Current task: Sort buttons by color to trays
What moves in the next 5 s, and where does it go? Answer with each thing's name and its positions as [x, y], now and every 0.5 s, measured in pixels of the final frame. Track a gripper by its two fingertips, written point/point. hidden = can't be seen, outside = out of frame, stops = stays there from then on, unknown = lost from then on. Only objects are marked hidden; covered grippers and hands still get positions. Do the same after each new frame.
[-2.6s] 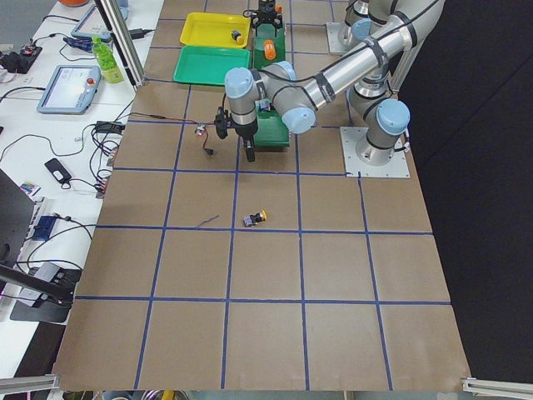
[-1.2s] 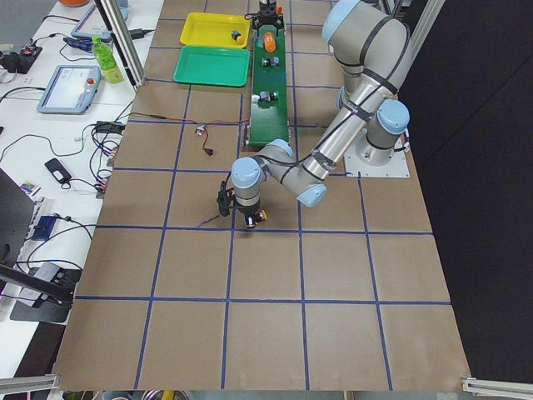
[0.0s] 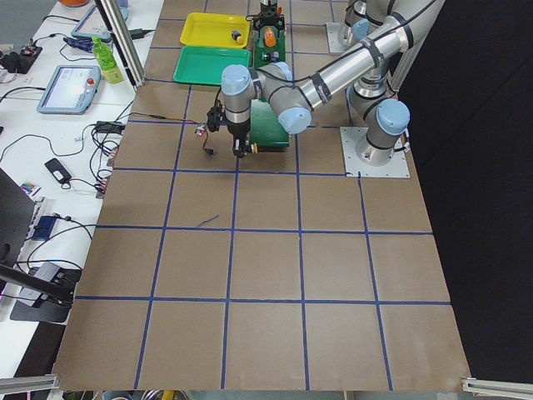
yellow push button: [246, 149] [259, 120] [270, 105] [269, 106] [269, 105] [269, 101] [269, 98] [269, 95] [269, 92] [269, 89] [269, 86]
green push button: [270, 57] hidden hidden hidden [271, 46] [271, 43] [271, 40] [271, 38] [270, 36] [270, 34] [262, 33]
green push button: hidden hidden hidden hidden [269, 77] [269, 74] [269, 71] [269, 69] [269, 66] [269, 63] [269, 61]
orange cylinder: [270, 37] [269, 34] [269, 31] hidden hidden [271, 20] [272, 14] [273, 10] stops
robot's left gripper: [243, 136]/[244, 128] [258, 108]/[259, 100] [266, 114]/[267, 106] [258, 113]/[261, 98] [254, 94]/[257, 77] [257, 76]/[260, 59] stops
robot's right gripper: [277, 38]/[260, 38] [276, 37]/[259, 37] [271, 33]/[253, 31] [269, 29]/[251, 28] [269, 31]/[252, 26] [266, 33]/[255, 24] [265, 35]/[258, 24] [266, 36]/[262, 26] [266, 38]/[263, 27] [269, 41]/[267, 35] [262, 37]/[262, 34]

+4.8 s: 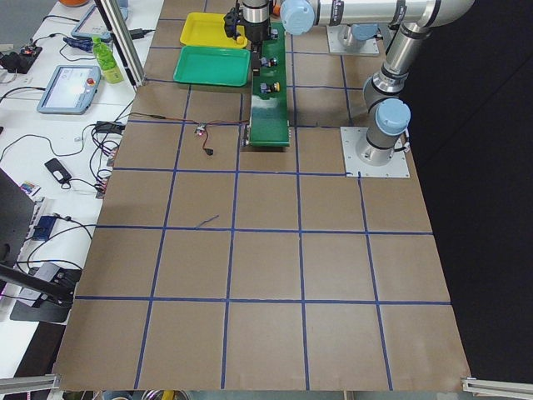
yellow push button: [269, 88] [269, 85] [270, 83] [270, 80] [270, 78] [270, 75] [270, 72] [270, 69] [270, 66] [270, 63] [270, 60]
green push button: [270, 33] [253, 33] [237, 37] [223, 51] [216, 58] stops
green push button: [269, 62] [269, 60] [269, 58] [269, 55] [269, 53] [269, 50] [269, 48] [269, 45] [269, 43] [269, 42] [259, 41]
robot's right gripper: [267, 40]/[266, 36] [250, 33]/[250, 29] [221, 44]/[221, 40] [215, 52]/[215, 46] [222, 39]/[221, 29] [237, 21]/[236, 10] [261, 29]/[259, 18] [271, 40]/[269, 29] [269, 46]/[266, 35] [266, 46]/[265, 41] [261, 44]/[261, 39]

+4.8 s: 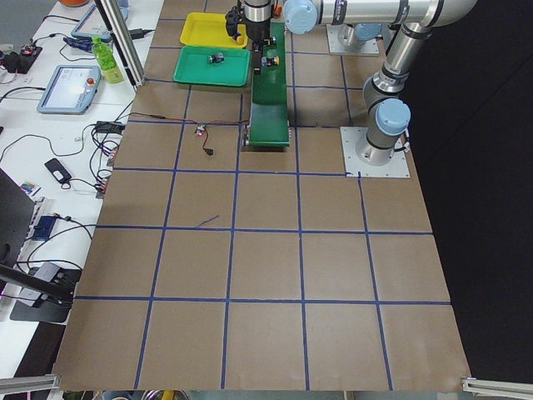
yellow push button: [270, 62] [270, 59] [270, 56] [270, 54] [270, 51] [270, 48] [270, 46] [270, 43] [270, 41] [257, 39] [242, 36]
green push button: [269, 41] [246, 42] [223, 57] [219, 62] [214, 68] stops
robot's right gripper: [265, 45]/[264, 41] [246, 42]/[245, 38] [222, 50]/[222, 46] [218, 54]/[218, 45] [231, 43]/[231, 33] [249, 36]/[249, 25] [265, 41]/[264, 29] [269, 45]/[267, 33] [269, 47]/[268, 39] [265, 44]/[264, 39] [243, 40]/[242, 35]

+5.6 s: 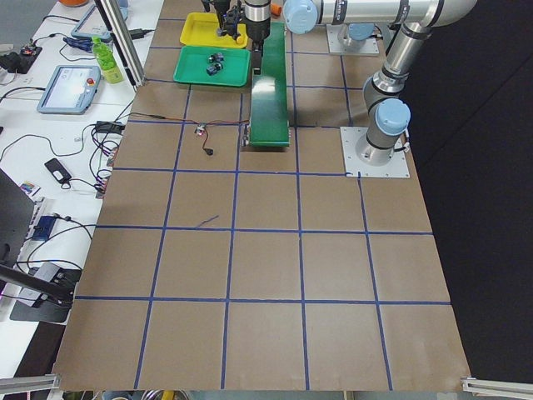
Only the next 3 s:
robot's right gripper: [224, 36]/[222, 31] [223, 35]/[220, 30] [227, 28]/[221, 18] [236, 14]/[232, 3] outside outside outside

